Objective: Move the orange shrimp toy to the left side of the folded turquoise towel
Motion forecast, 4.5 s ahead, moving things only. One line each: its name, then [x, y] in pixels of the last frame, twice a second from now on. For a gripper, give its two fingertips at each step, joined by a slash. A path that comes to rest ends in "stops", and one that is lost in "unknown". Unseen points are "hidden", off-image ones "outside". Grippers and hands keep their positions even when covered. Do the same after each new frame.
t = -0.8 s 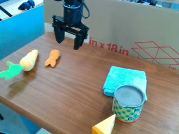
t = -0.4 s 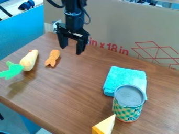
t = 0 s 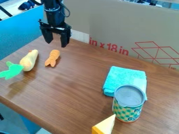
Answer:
orange shrimp toy: [53, 58] [53, 58] [53, 58] [53, 58] [51, 59] [50, 48] [80, 51] [97, 59] [99, 65] [101, 70]
robot gripper: [49, 43]/[63, 47] [41, 49]/[56, 52] [43, 52]/[58, 54] [46, 56]/[59, 58] [47, 59]/[58, 60] [47, 49]/[57, 51] [77, 51]/[87, 54] [93, 58]/[104, 62] [94, 64]/[106, 69] [96, 69]/[108, 74]

